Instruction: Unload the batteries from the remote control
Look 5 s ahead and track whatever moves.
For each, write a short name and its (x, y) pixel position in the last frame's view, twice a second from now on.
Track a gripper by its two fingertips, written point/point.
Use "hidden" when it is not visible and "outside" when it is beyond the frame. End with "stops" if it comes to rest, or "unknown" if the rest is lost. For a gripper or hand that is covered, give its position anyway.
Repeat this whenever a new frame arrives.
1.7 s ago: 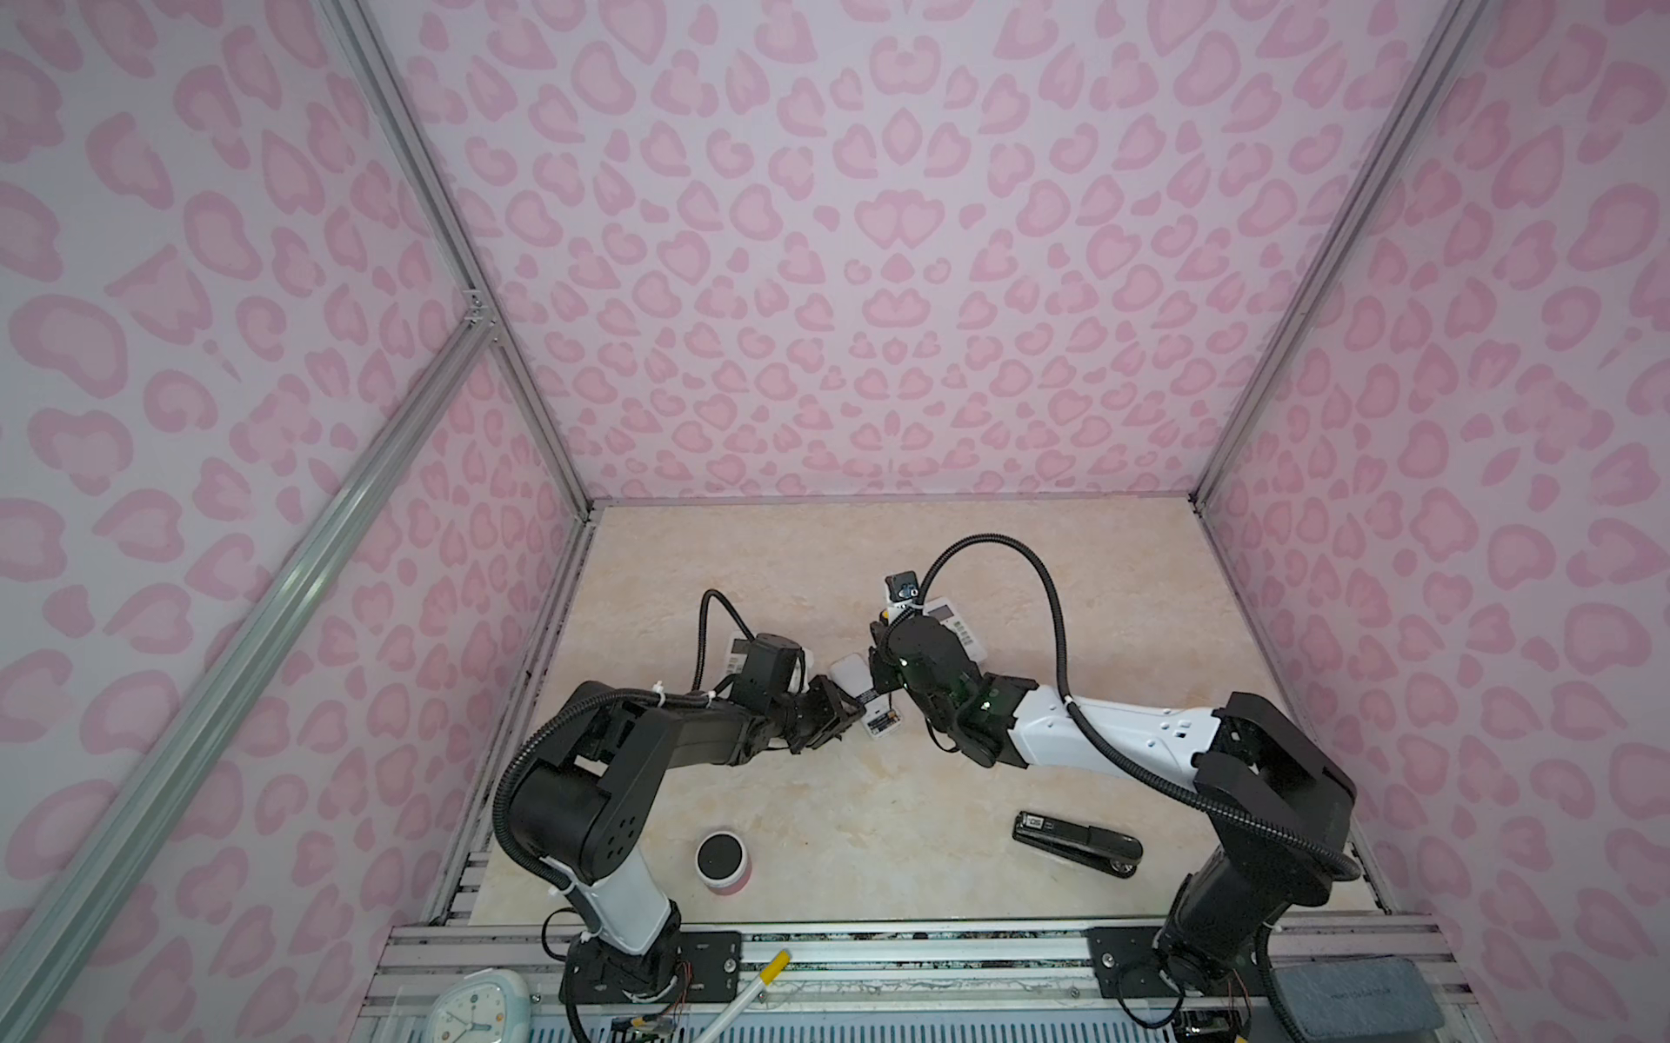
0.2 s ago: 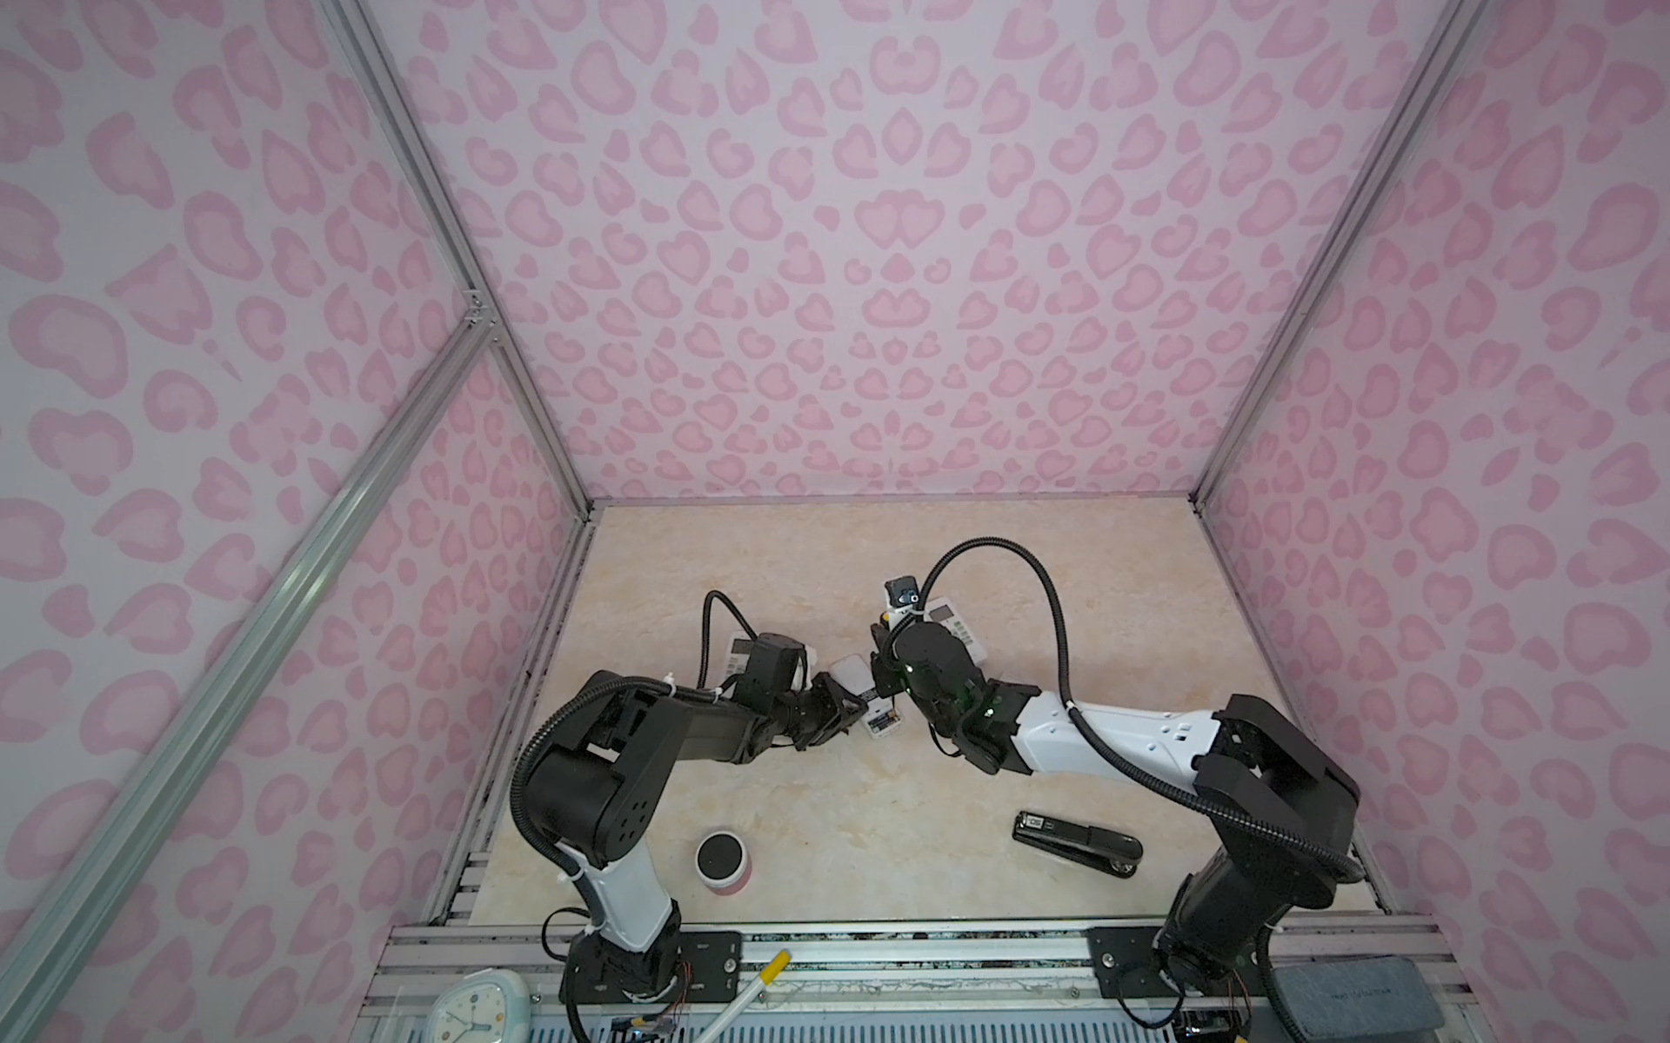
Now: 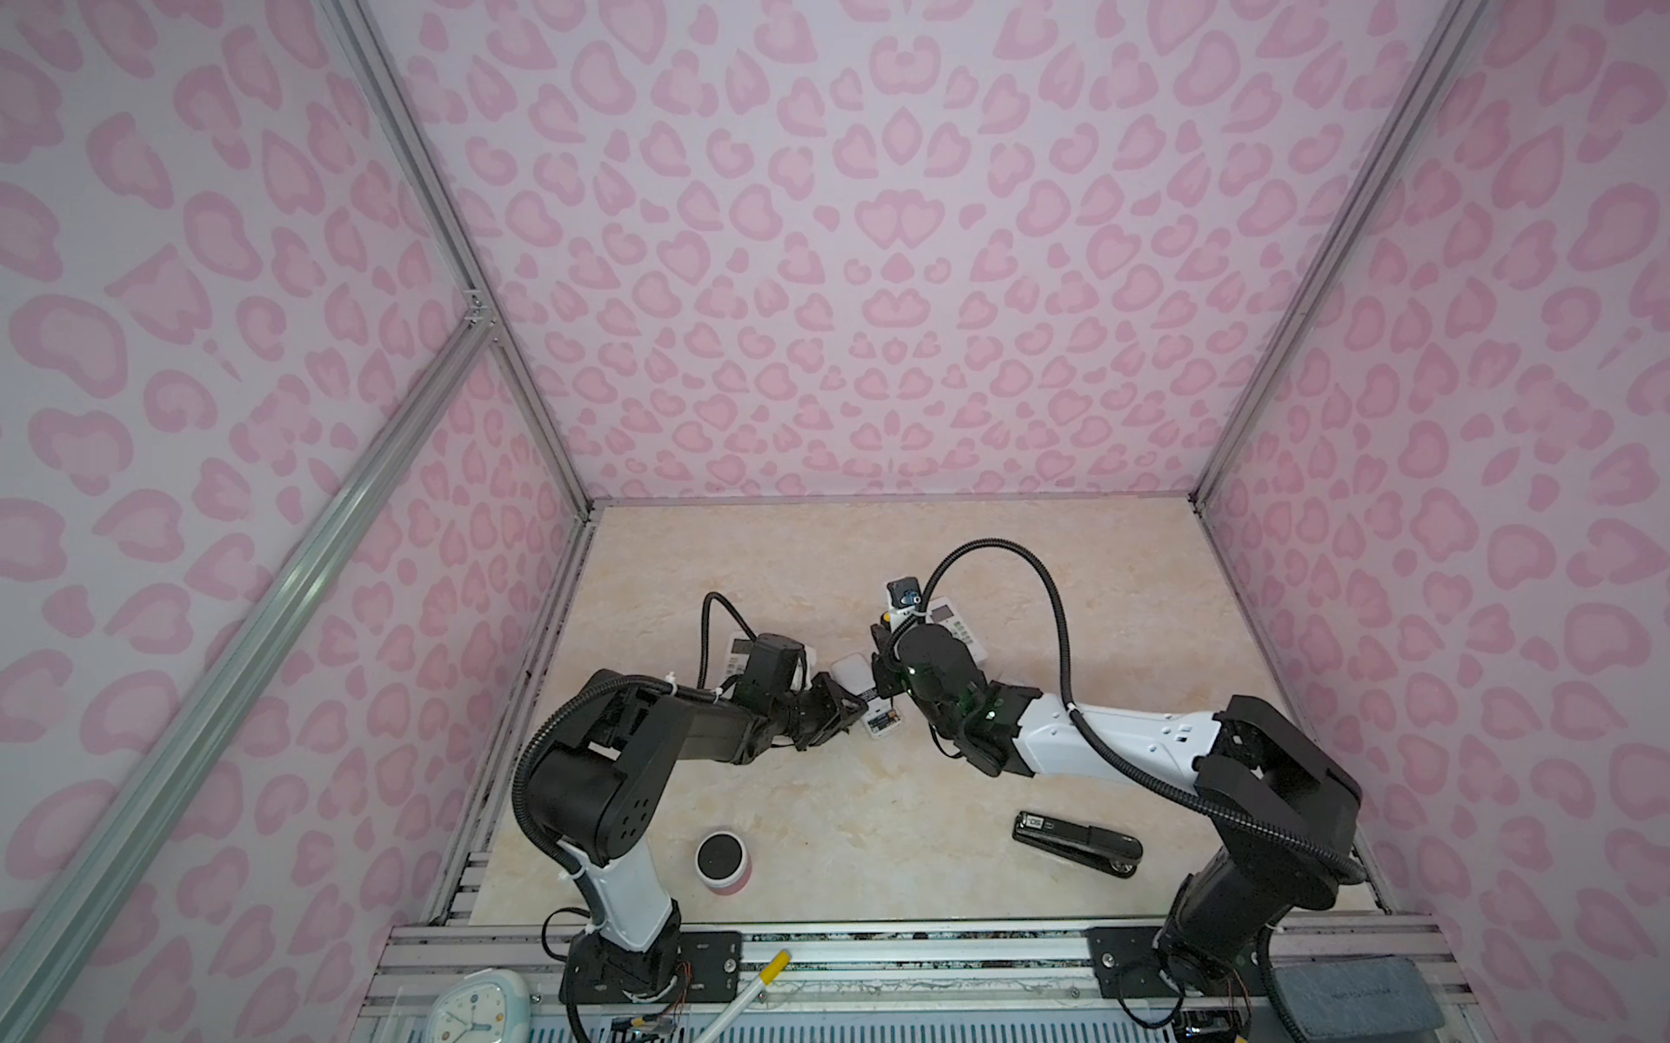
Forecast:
black and yellow screwdriver: (882, 662) (884, 666) (885, 668) (887, 670) (889, 672) (897, 673) (917, 671) stops
robot's right gripper: (875, 630)/(889, 625) (879, 633)/(893, 628) (878, 635)/(892, 630) (880, 637)/(893, 632) (880, 640)/(894, 634) (886, 641)/(900, 636) (916, 632)/(928, 632) (932, 632)/(943, 635) stops

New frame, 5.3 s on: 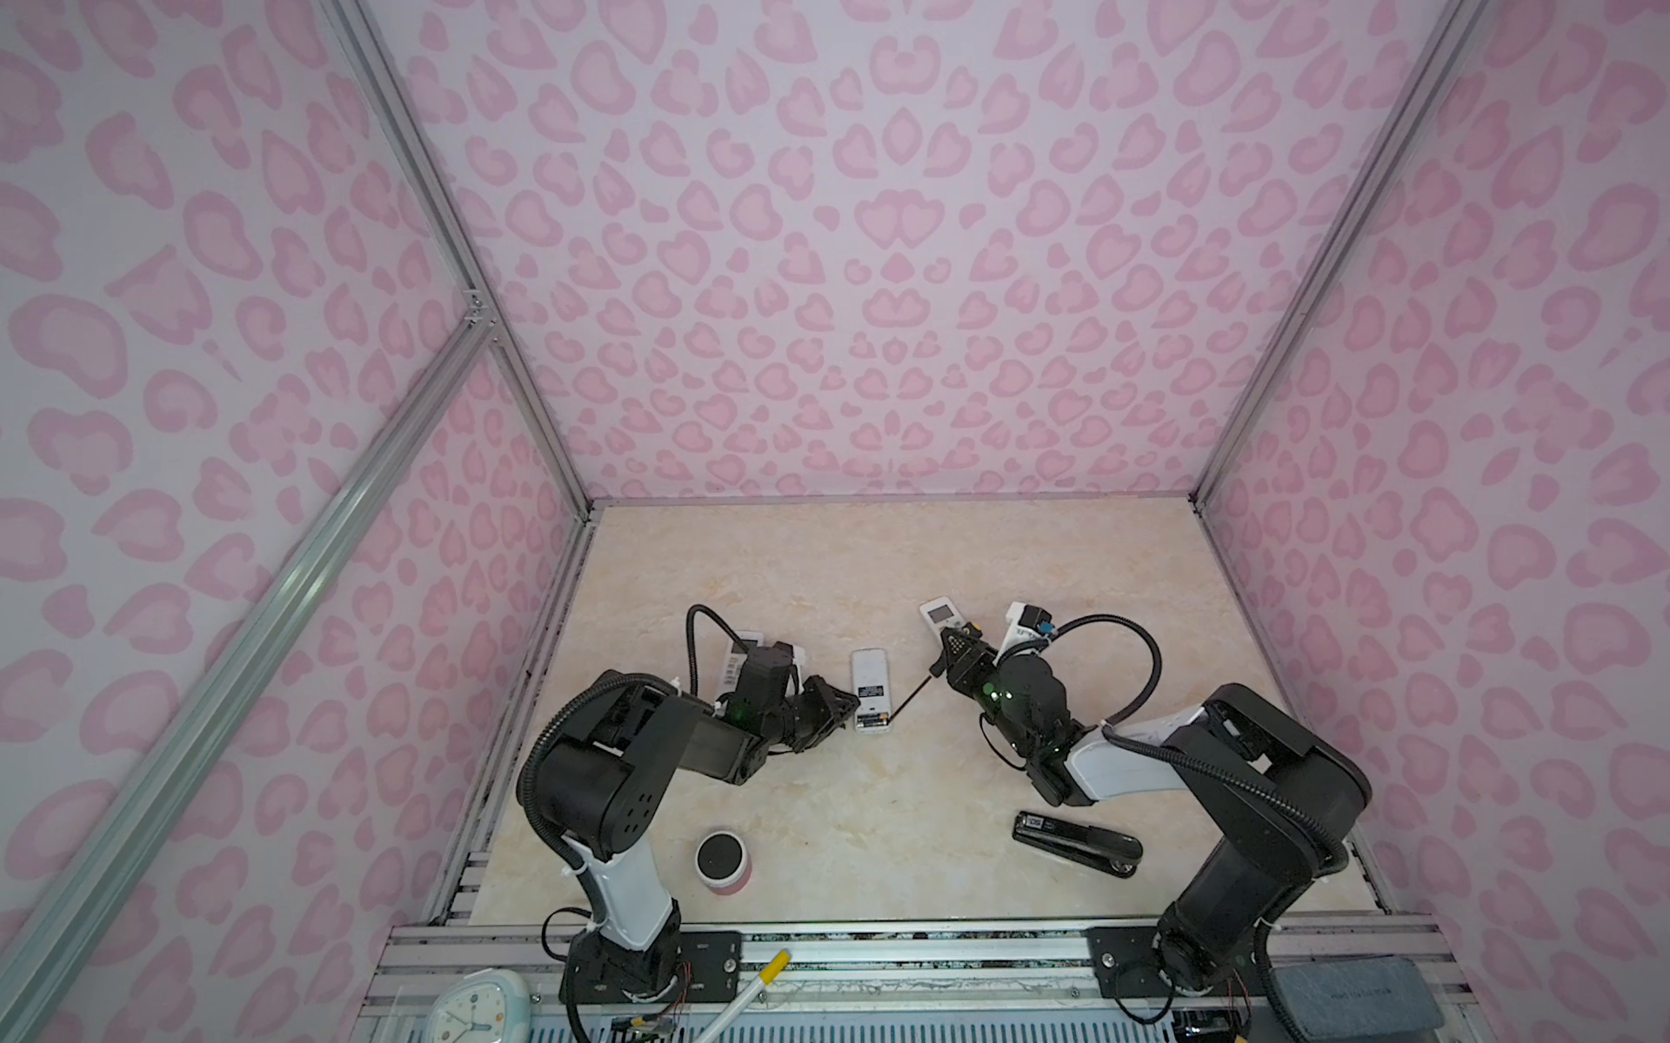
black and yellow screwdriver: (929, 675) (930, 672) (925, 660) (916, 643) (891, 649) (882, 659) stops
robot's left gripper: (855, 714)/(860, 709) (855, 714)/(860, 709) (856, 713)/(861, 708) (844, 722)/(854, 713) (858, 752)/(865, 748) (868, 749)/(874, 746) (867, 744)/(872, 740) (865, 732)/(870, 728) stops
robot's right gripper: (945, 633)/(952, 638) (947, 633)/(954, 638) (945, 623)/(952, 628) (919, 600)/(931, 600) (878, 612)/(889, 609) (866, 624)/(877, 619) (857, 630)/(866, 623) (858, 631)/(865, 623) (863, 630)/(871, 624) (866, 624)/(874, 620) (855, 617)/(864, 612)

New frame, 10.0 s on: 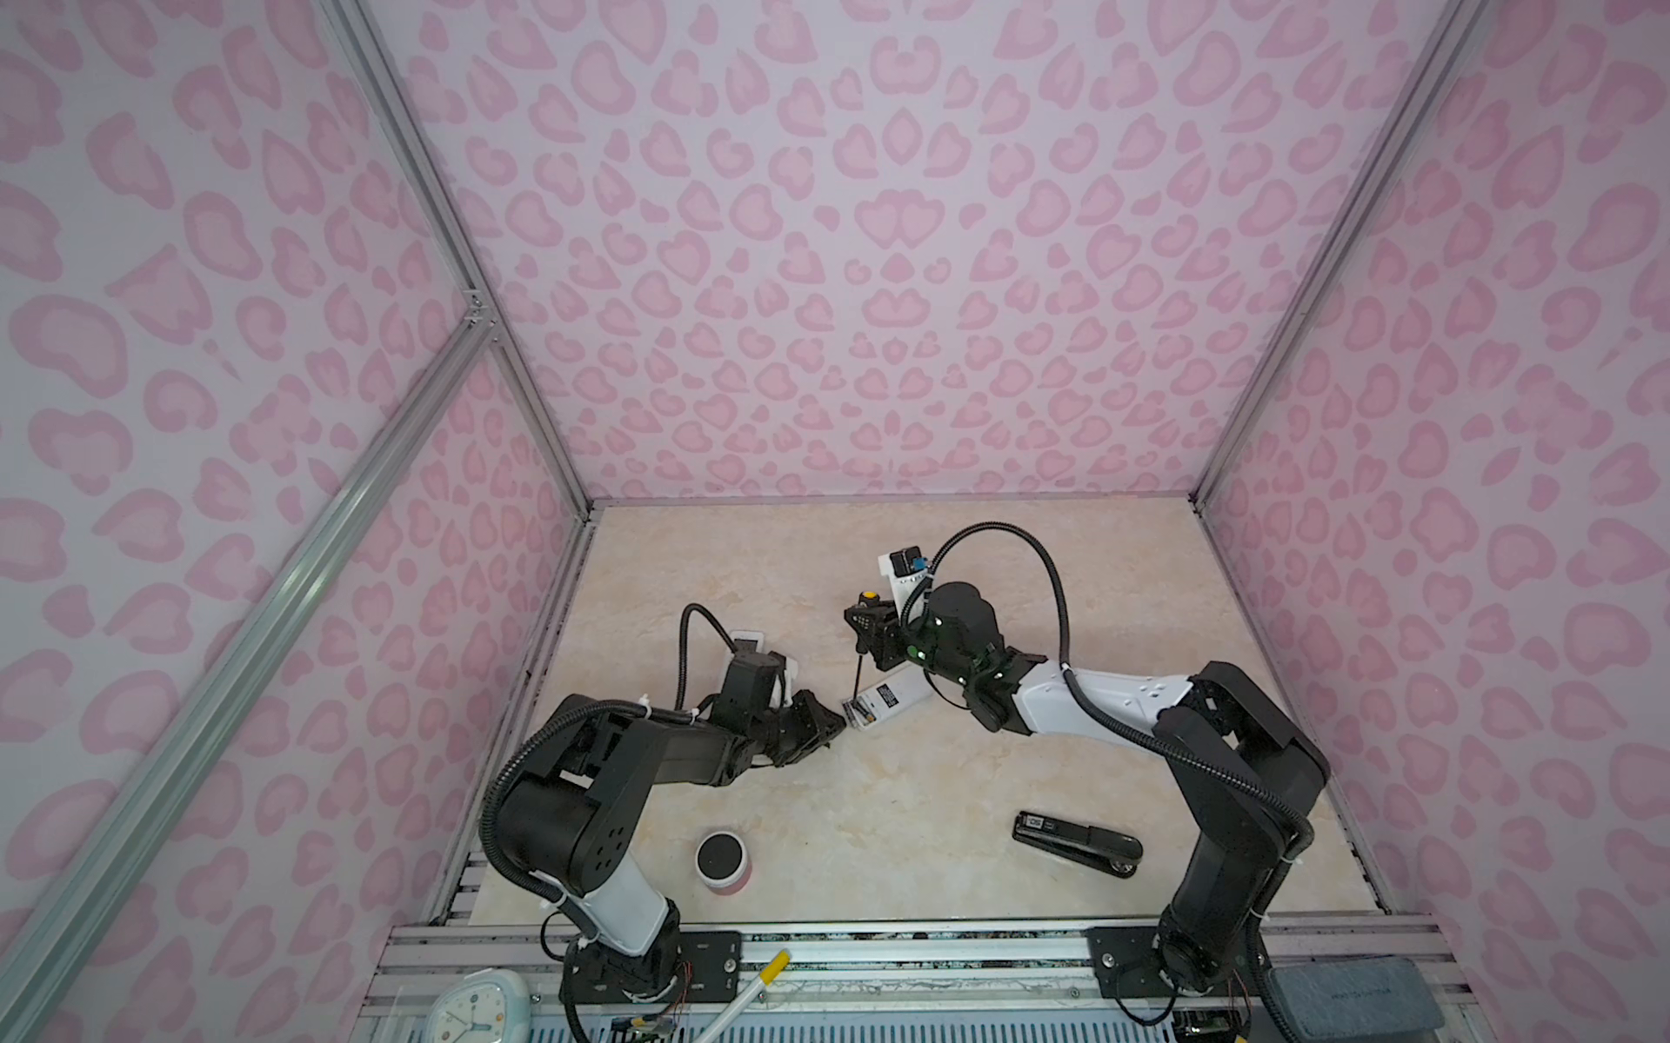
robot's left gripper: (839, 732)/(844, 727) (838, 731)/(843, 727) (847, 735)/(853, 731) (852, 735)/(854, 733) (848, 734)/(851, 732) (847, 730)/(850, 728) (848, 728)/(851, 726) (842, 729)/(845, 727) (847, 724)/(850, 721) (851, 719)/(854, 717) (867, 705)/(870, 703)
robot's right gripper: (850, 612)/(860, 608) (848, 615)/(858, 610) (848, 619)/(858, 614) (861, 616)/(871, 614) (856, 616)/(865, 612) (837, 625)/(847, 619) (862, 615)/(872, 611) (870, 603)/(879, 601) (864, 610)/(874, 608) (870, 604)/(879, 603) (892, 598)/(900, 598)

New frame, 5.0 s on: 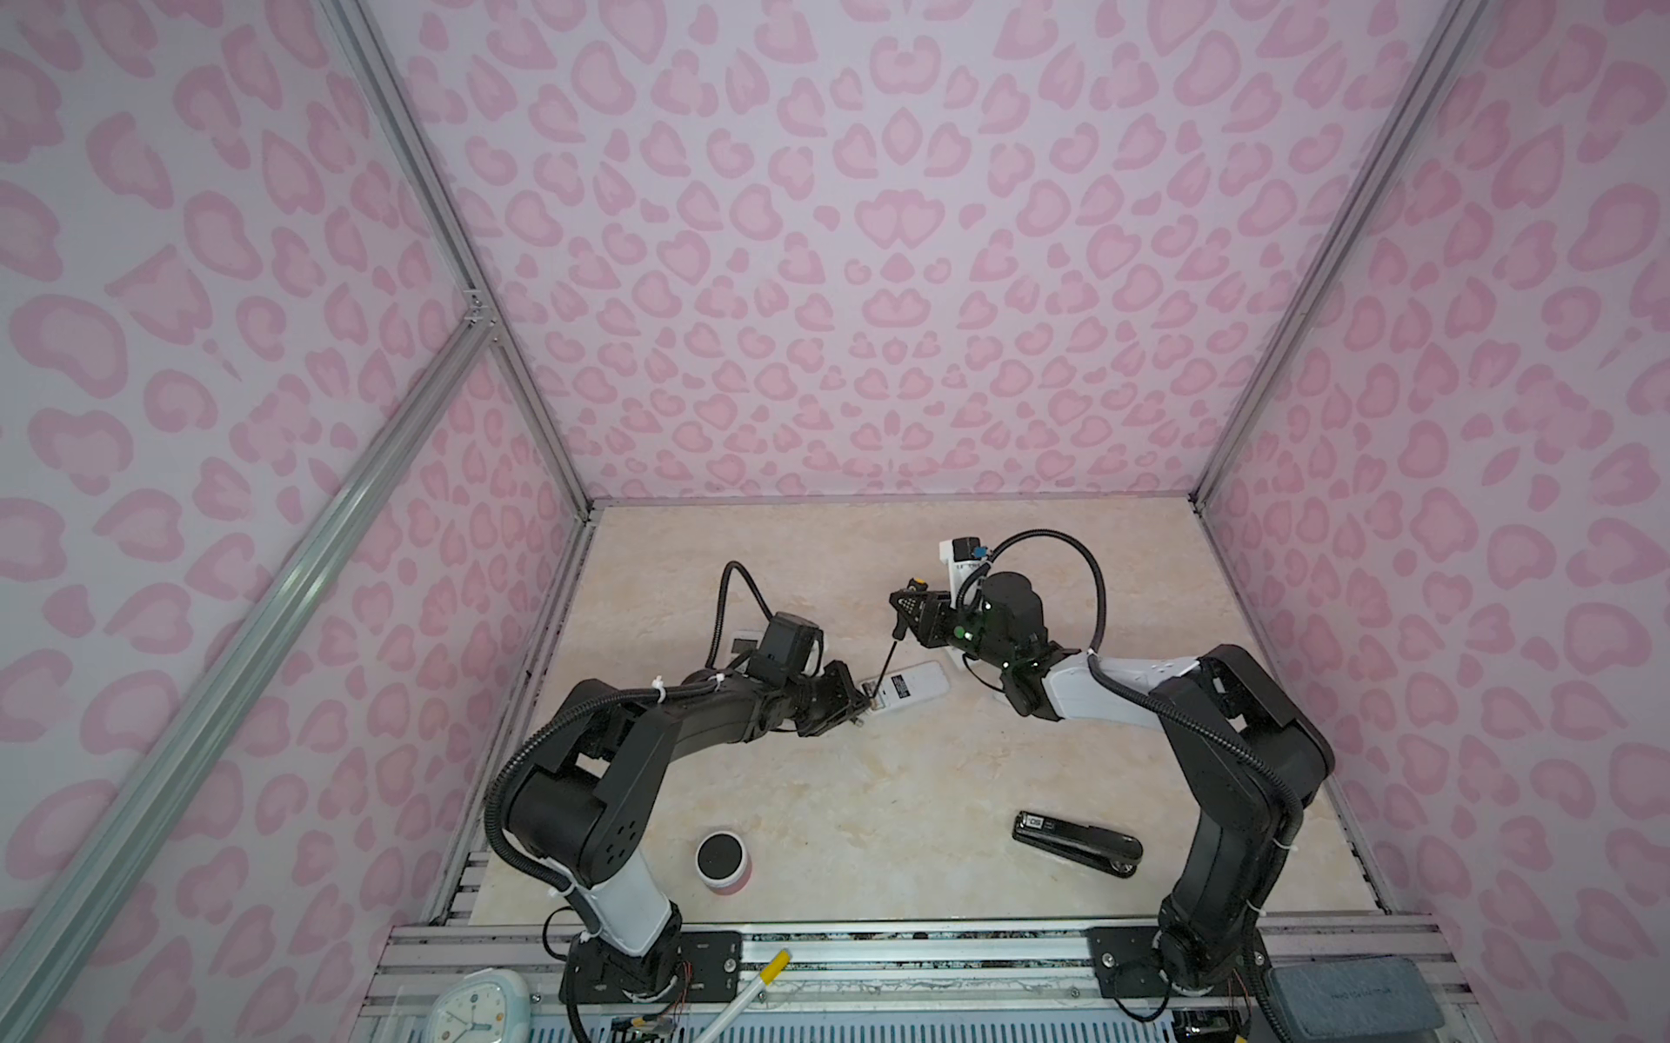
robot's right gripper: (892, 598)/(900, 598) (900, 596)/(909, 595) (877, 602)/(887, 599) (867, 610)/(877, 606) (867, 610)/(877, 605) (875, 606)/(885, 604) (871, 600)/(880, 597) (863, 606)/(873, 602) stops

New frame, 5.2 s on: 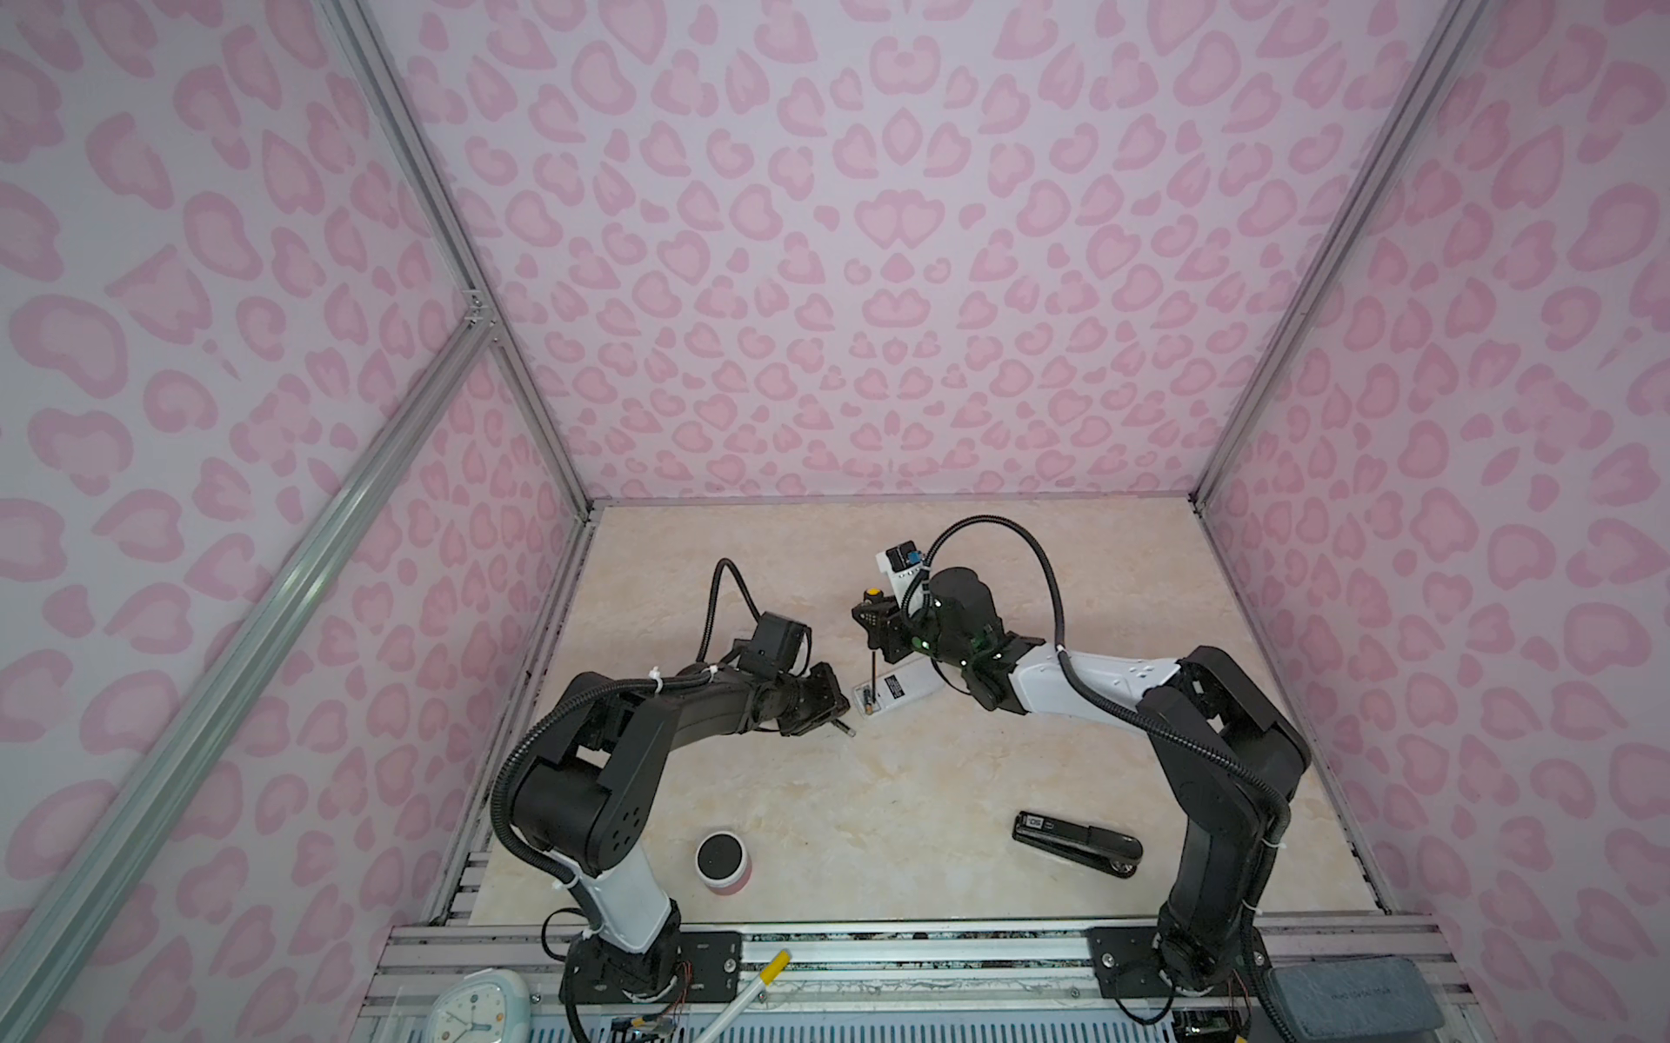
black and yellow screwdriver: (874, 644) (864, 637) (858, 638) (865, 635) (866, 636) (869, 636) (868, 642) (875, 643) (896, 648) (981, 696) (973, 756)
robot's left gripper: (846, 707)/(850, 705) (852, 707)/(856, 704) (850, 709)/(854, 706) (847, 710)/(851, 707) (851, 712)/(855, 710) (852, 713)/(856, 711) (853, 713)/(857, 711) (857, 712)/(862, 709) (845, 703)/(855, 697) (761, 651)/(806, 643) (714, 676)/(770, 672)
robot's right gripper: (855, 612)/(865, 607) (848, 598)/(858, 593) (840, 606)/(849, 601) (852, 599)/(861, 594) (850, 604)/(859, 598) (852, 603)/(861, 597) (851, 609)/(859, 603) (860, 607)/(867, 603) (886, 581)/(895, 579) (965, 652)/(977, 653) (949, 709)/(971, 709)

